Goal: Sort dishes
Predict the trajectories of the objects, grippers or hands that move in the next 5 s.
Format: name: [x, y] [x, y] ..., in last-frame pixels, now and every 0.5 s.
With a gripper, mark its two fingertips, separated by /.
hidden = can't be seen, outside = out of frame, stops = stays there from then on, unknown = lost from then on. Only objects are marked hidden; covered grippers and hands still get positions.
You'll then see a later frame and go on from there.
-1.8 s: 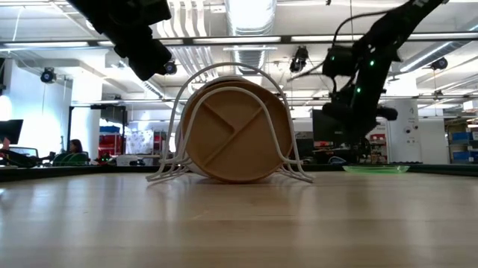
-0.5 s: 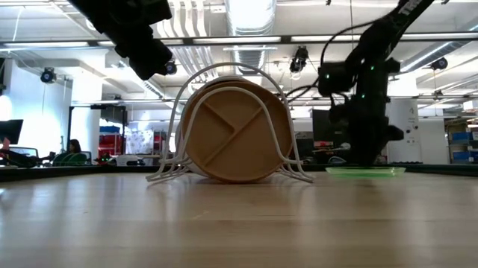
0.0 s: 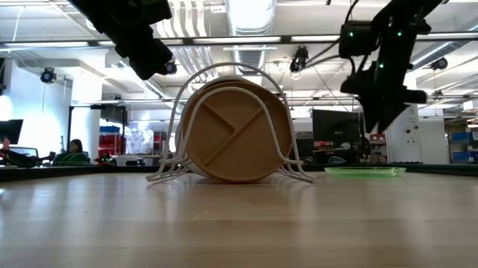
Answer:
translucent green plate: [365, 172] [365, 172] [365, 172] [360, 171] [354, 170] [339, 145] [318, 110] [289, 72] [264, 58] [245, 72] [242, 90]
robot's right gripper: [369, 134]/[379, 134] [380, 149]/[394, 147] [388, 174]/[401, 169] [375, 176]/[386, 175] [374, 176]/[377, 176] [365, 151]/[365, 151] [353, 90]/[353, 90] [318, 39]/[318, 39] [297, 55]/[297, 55] [278, 61]/[278, 61] [272, 66]/[272, 66]

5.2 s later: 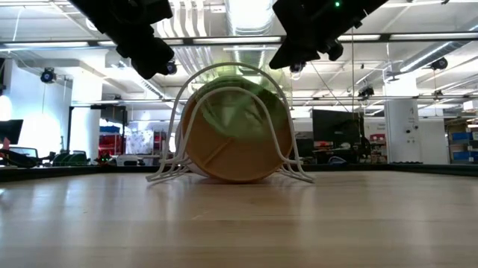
translucent green plate: [240, 97] [228, 160] [265, 199] [265, 199] [265, 199] [265, 199] [265, 199] [263, 168] [261, 130] [258, 92] [262, 34]
robot's left gripper: [168, 71]/[168, 71] [168, 71]/[168, 71] [168, 71]/[168, 71] [169, 71]/[169, 71] [170, 70]/[170, 70] [171, 70]/[171, 70] [172, 68]/[172, 68] [178, 57]/[178, 57] [175, 52]/[175, 52] [171, 45]/[171, 45] [170, 43]/[170, 43]
robot's right gripper: [271, 67]/[273, 67] [274, 66]/[280, 68] [276, 54]/[282, 56] [305, 93]/[313, 105] [324, 147]/[339, 159] [317, 166]/[333, 179] [306, 176]/[322, 190] [307, 200]/[319, 203] [300, 188]/[300, 188] [299, 65]/[299, 65] [299, 21]/[299, 21]

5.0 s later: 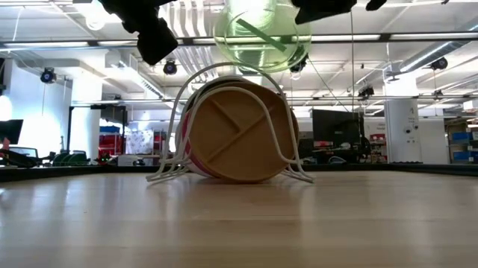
translucent green plate: [262, 34] [274, 43] [282, 52] [280, 50] [270, 74] [267, 93] [261, 111] [254, 115] [246, 119] [238, 125] [221, 152]
robot's right gripper: [299, 21]/[299, 21] [305, 23]/[305, 23] [314, 26]/[314, 26] [315, 31]/[315, 31] [304, 52]/[304, 52] [298, 68]/[298, 68] [285, 82]/[285, 82] [270, 90]/[270, 90] [270, 92]/[270, 92] stops

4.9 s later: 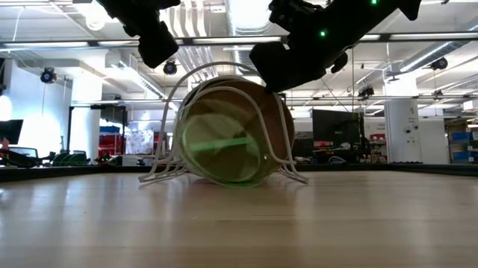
translucent green plate: [223, 141] [210, 197] stops
brown divided plate: [238, 132] [238, 132] [238, 132] [238, 132] [238, 132] [236, 132] [231, 131] [225, 130] [220, 128] stops
robot's left gripper: [170, 46]/[170, 46] [170, 46]/[170, 46] [179, 56]/[179, 56] [175, 73]/[175, 73] [171, 80]/[171, 80] [176, 77]/[176, 77] [178, 76]/[178, 76] [178, 74]/[178, 74] [178, 74]/[178, 74] [178, 71]/[178, 71] [179, 70]/[179, 70]
robot's right gripper: [267, 93]/[272, 91] [269, 77]/[273, 76] [302, 113]/[313, 124] [331, 101]/[344, 103] [296, 85]/[300, 89] [276, 106]/[280, 110] [273, 110]/[276, 113] [263, 110]/[264, 110] [265, 108]/[265, 108] [272, 117]/[273, 118] [275, 118]/[279, 122]

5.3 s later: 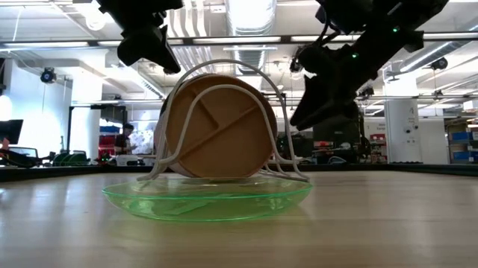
translucent green plate: [208, 199] [208, 199] [208, 199] [208, 199] [209, 199] [208, 200] [196, 203] [206, 172] [248, 118] [261, 115] [275, 112]
robot's right gripper: [291, 125]/[297, 129] [314, 109]/[319, 121] [309, 145]/[317, 163] [294, 161]/[303, 179] [281, 176]/[288, 187] [285, 177]/[286, 179] [274, 169]/[281, 176] [252, 199]/[263, 205] [267, 194]/[267, 195] [281, 128]/[281, 128] [299, 72]/[299, 72]

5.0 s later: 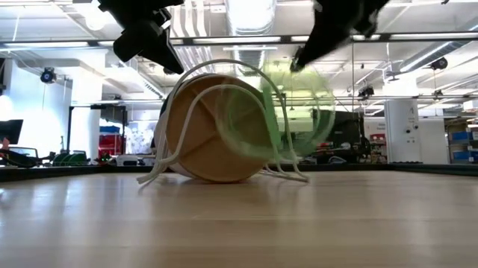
translucent green plate: [275, 112] [281, 36] [274, 40] [259, 58] [244, 77] [233, 92] [224, 107] [218, 113] [218, 115] [219, 120] [223, 138]
robot's right gripper: [299, 72]/[299, 72] [314, 1]/[314, 1] [306, 8]/[306, 8] [290, 18]/[290, 18] [268, 36]/[268, 36] [253, 50]/[253, 50] [244, 67]/[244, 67] [240, 75]/[240, 75] [240, 75]/[241, 75] [240, 76]/[240, 76] [236, 74]/[240, 69]

